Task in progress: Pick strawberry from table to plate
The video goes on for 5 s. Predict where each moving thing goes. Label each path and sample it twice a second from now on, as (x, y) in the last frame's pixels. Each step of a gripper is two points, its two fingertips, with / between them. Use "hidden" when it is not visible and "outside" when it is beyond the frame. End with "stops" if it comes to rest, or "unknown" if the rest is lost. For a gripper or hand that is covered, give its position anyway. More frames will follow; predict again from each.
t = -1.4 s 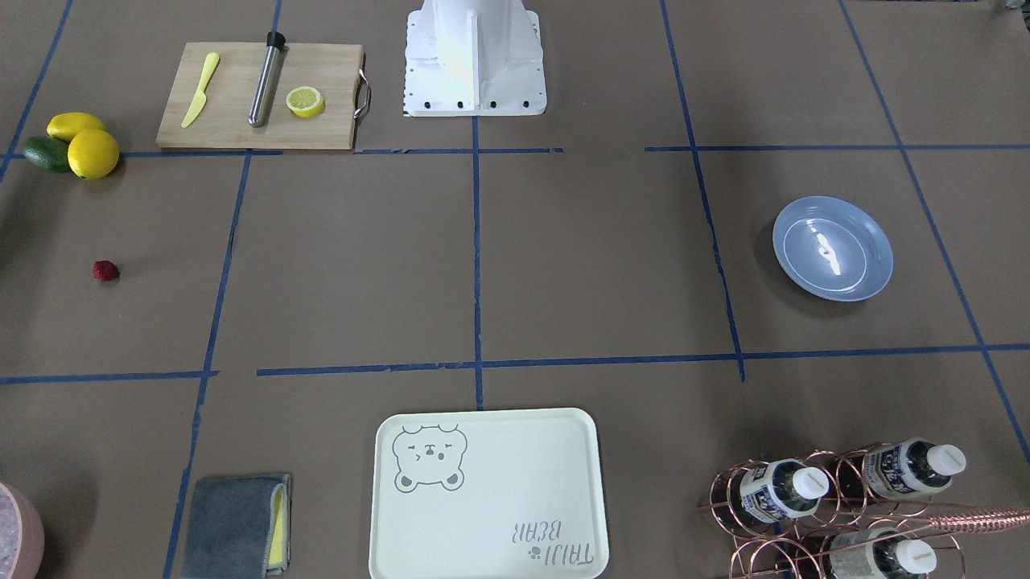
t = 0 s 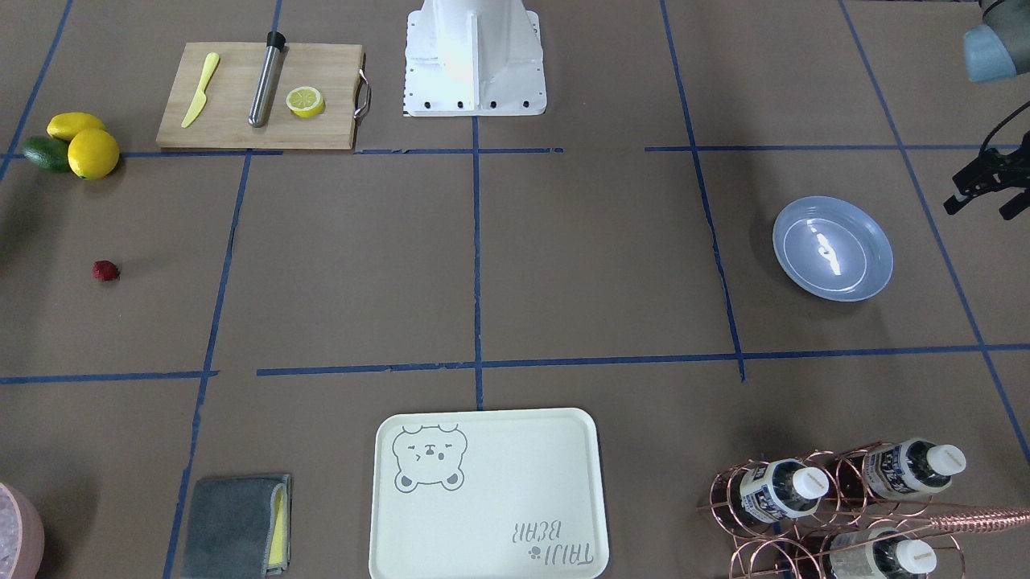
blue plate: (832, 248) (832, 248) (832, 248) (828, 247) (808, 241) (788, 235) (668, 271) (573, 253) (478, 236) (475, 246) (478, 249)
robot's left gripper: (1001, 217)/(949, 211) (926, 231)/(884, 228) (908, 240)/(870, 240) (894, 247)/(868, 246) (878, 246)/(876, 246) (848, 233)/(846, 233) (720, 260)/(717, 260) (549, 229)/(546, 230) (520, 217)/(517, 218) (536, 232)/(532, 232) (563, 231)/(524, 236)

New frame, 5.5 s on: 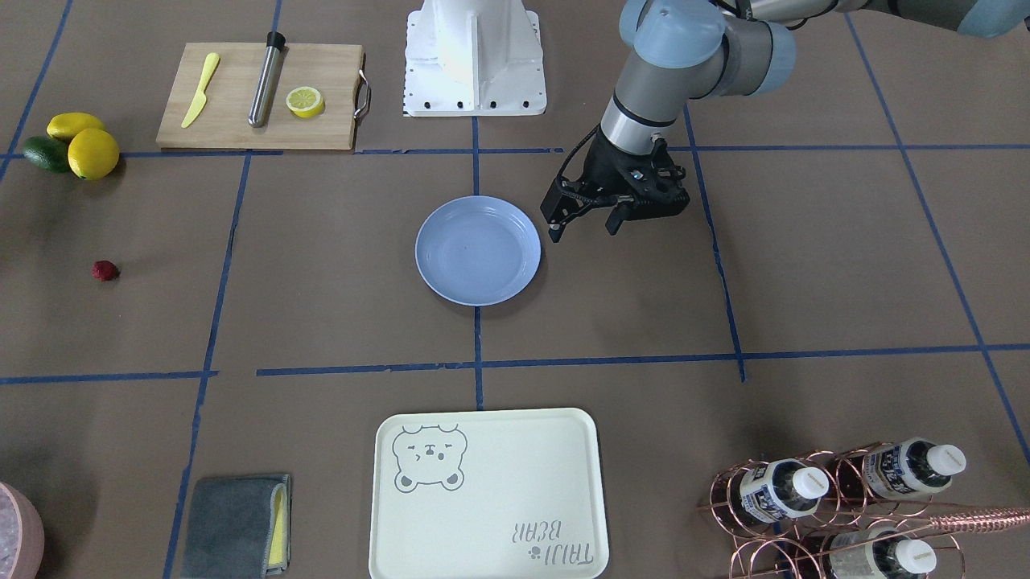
red strawberry: (105, 270) (105, 270) (105, 270) (105, 270) (110, 268) (132, 264) (219, 257) (336, 232) hidden hidden hidden
robot's left gripper: (607, 231)/(555, 237) (655, 232)/(597, 239) (667, 231)/(608, 238) (668, 231)/(609, 239) (667, 231)/(608, 238) (722, 239)/(660, 249) (838, 258)/(765, 265) (951, 264)/(871, 265) (1028, 266)/(946, 262) outside/(982, 264) outside/(985, 266)
robot's right gripper: outside (87, 278)/(28, 281) (127, 270)/(70, 272) (128, 276)/(87, 276) (118, 276)/(97, 276) (135, 264)/(116, 266) (235, 260)/(214, 261) (380, 233)/(359, 233) (464, 250)/(445, 249) (490, 257)/(472, 257) (495, 257)/(467, 257)

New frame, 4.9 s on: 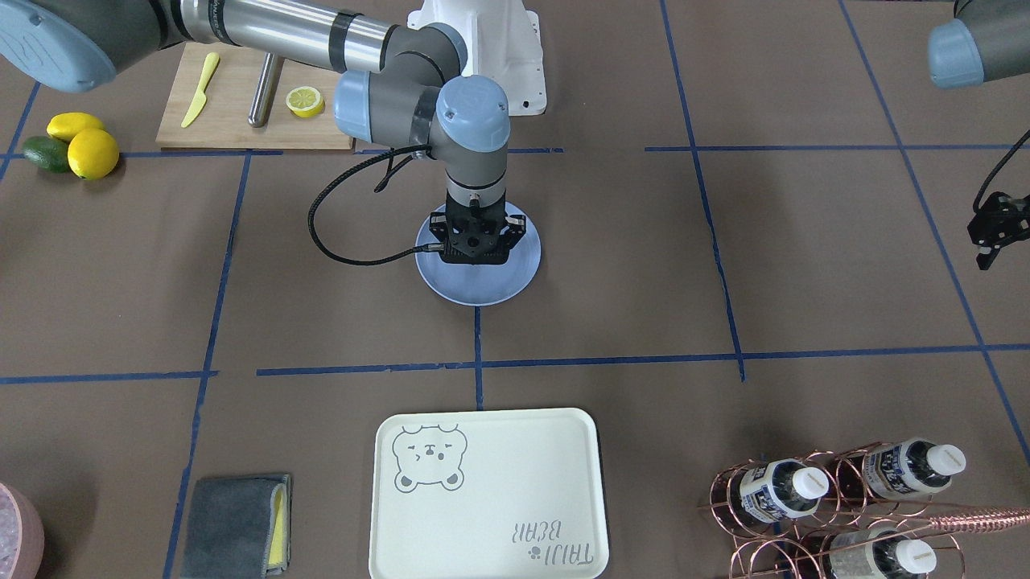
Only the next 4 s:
robot's left gripper: outside/(985, 266) outside/(980, 266) outside/(995, 243) outside outside outside outside stops
robot's right gripper: (491, 258)/(470, 258) (505, 245)/(447, 244) (325, 255)/(256, 260) (76, 261)/outside outside outside stops

